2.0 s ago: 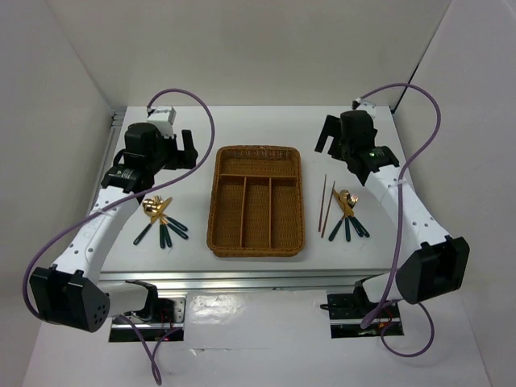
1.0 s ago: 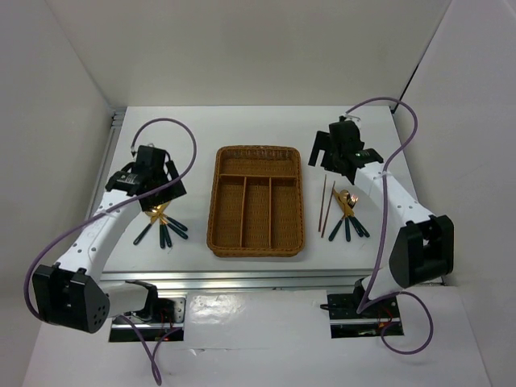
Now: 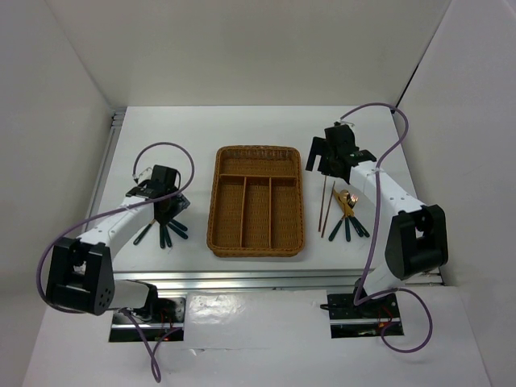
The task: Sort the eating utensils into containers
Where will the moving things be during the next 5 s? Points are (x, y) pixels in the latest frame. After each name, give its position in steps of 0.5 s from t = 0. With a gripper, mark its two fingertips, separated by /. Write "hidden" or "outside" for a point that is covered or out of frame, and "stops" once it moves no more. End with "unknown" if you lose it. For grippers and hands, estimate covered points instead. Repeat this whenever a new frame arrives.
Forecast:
gold spoon with dark green handle: (166, 215) (166, 215) (167, 215) (167, 214) (168, 214) (168, 210) (193, 192) (229, 215) stops
robot's left gripper: (171, 218)/(184, 207) (172, 219)/(183, 208) (172, 223)/(183, 213) (173, 226)/(181, 217) (173, 223)/(178, 219) (173, 223)/(177, 220) (194, 199)/(199, 197) (225, 209)/(231, 208) (197, 211)/(216, 205) (172, 232)/(186, 222) (167, 237)/(179, 226)
robot's right gripper: (312, 166)/(337, 172) (312, 167)/(337, 173) (312, 168)/(337, 174) (313, 169)/(338, 174) (313, 169)/(338, 174) (313, 168)/(338, 175) (317, 170)/(342, 177) (330, 171)/(354, 182) (329, 172)/(353, 183) (324, 176)/(348, 186) (323, 175)/(347, 185)

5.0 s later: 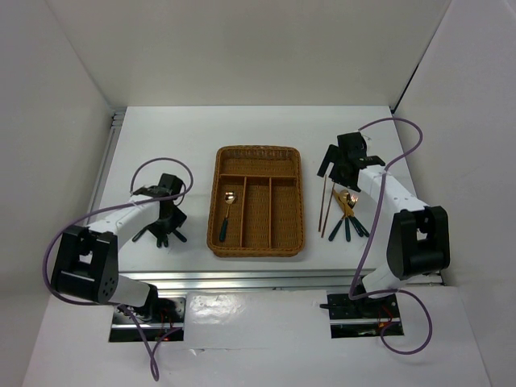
gold spoon with dark green handle: (169, 224) (169, 224) (169, 223) (187, 200) (219, 193) (232, 208) (235, 214) stops
robot's left gripper: (166, 238)/(178, 226) (168, 236)/(178, 227) (172, 231)/(176, 228) (184, 216)/(188, 213) (222, 201)/(226, 200) (227, 212)/(235, 212) (218, 202)/(242, 202) (206, 175)/(232, 174) (198, 176)/(224, 174) stops
robot's right gripper: (323, 175)/(347, 185) (323, 176)/(347, 185) (323, 176)/(347, 185) (325, 176)/(348, 186) (335, 177)/(357, 189) (336, 185)/(359, 197) (335, 192)/(358, 205) (334, 211)/(353, 223) (334, 218)/(349, 228) (337, 224)/(349, 232) (332, 222)/(343, 229)

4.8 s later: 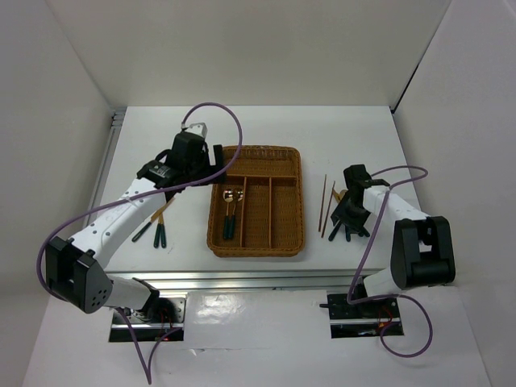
gold fork with dark green handle: (343, 218) (343, 218) (342, 218) (332, 192) (306, 184) (277, 191) (264, 203) (261, 211) stops
robot's left gripper: (199, 177)/(225, 174) (199, 177)/(225, 175) (198, 177)/(224, 175) (198, 177)/(224, 175) (197, 179)/(223, 176) (190, 182)/(216, 178) (177, 187)/(203, 181) stops
robot's right gripper: (336, 224)/(347, 232) (332, 224)/(340, 230) (334, 227)/(337, 229) (332, 196)/(335, 198) (317, 187)/(320, 188) (277, 194)/(280, 195) (264, 211)/(267, 212) (251, 209)/(269, 212) (299, 179)/(316, 187) (341, 207)/(354, 215) (339, 217)/(351, 223)

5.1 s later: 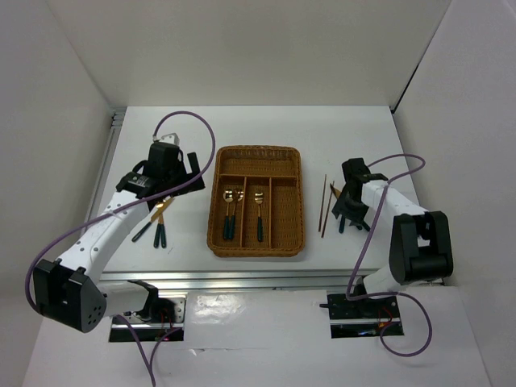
gold spoon with dark green handle: (345, 209) (342, 202) (333, 183) (297, 165) (244, 193) (230, 203) (229, 214) stops
robot's left gripper: (177, 188)/(202, 182) (175, 188)/(200, 181) (174, 188)/(198, 181) (174, 188)/(198, 181) (164, 194)/(189, 184) (153, 200)/(178, 188) (154, 209)/(178, 197) (141, 227)/(160, 209) (141, 235)/(155, 214) (136, 228)/(154, 210) (126, 204)/(150, 193)
robot's right gripper: (338, 218)/(350, 224) (338, 222)/(345, 225) (337, 217)/(341, 219) (293, 177)/(298, 178) (241, 215)/(245, 215) (228, 216)/(232, 216) (218, 216)/(237, 216) (258, 172)/(278, 176) (278, 170)/(296, 175) (279, 171)/(297, 177) (283, 171)/(300, 177)

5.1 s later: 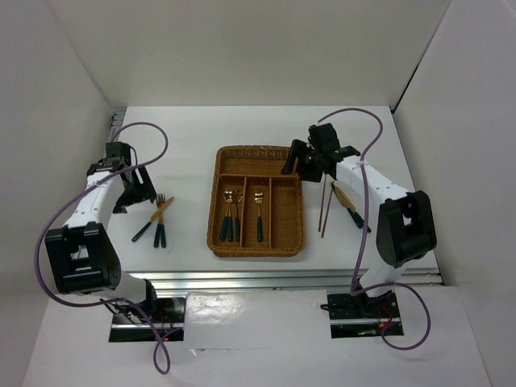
gold knife with dark green handle: (153, 219) (153, 219) (153, 219) (154, 219) (160, 217) (169, 210) (180, 200) (180, 200) (180, 200) (180, 200) (172, 196)
gold fork with dark green handle: (160, 221) (159, 221) (158, 221) (155, 222) (160, 220) (169, 215) (181, 206) stops
gold fork with dark green handle: (161, 221) (161, 221) (162, 221) (163, 222) (169, 220) (181, 213) (193, 205) (193, 205) (193, 205) (192, 205) (186, 199)
robot's left gripper: (127, 211)/(150, 201) (132, 224)/(155, 217) (134, 227)/(156, 222) (140, 226)/(159, 222) (153, 222)/(167, 219) (171, 206)/(180, 204) (173, 198)/(188, 194) (162, 203)/(179, 199) (161, 212)/(176, 210) (162, 215)/(175, 213) (168, 214)/(172, 214)

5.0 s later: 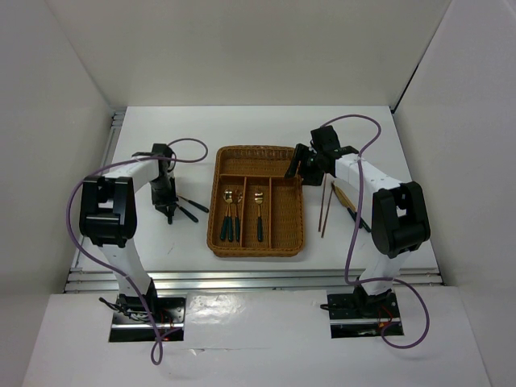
gold knife with dark green handle: (172, 196) (165, 179) (216, 160) (286, 197) (287, 211) (289, 219) stops
robot's left gripper: (168, 214)/(172, 214) (166, 198)/(170, 197) (219, 181)/(224, 181) (282, 221)/(287, 222) (283, 228)/(289, 228) (277, 213)/(292, 213) (198, 194)/(214, 185) (179, 224)/(192, 213) (180, 218)/(190, 210) (183, 214)/(190, 210) (178, 219)/(182, 216)
robot's right gripper: (286, 176)/(302, 182) (288, 176)/(304, 182) (314, 163)/(329, 171) (325, 179)/(342, 189) (328, 189)/(347, 200) (333, 198)/(352, 209) (333, 195)/(352, 207) stops

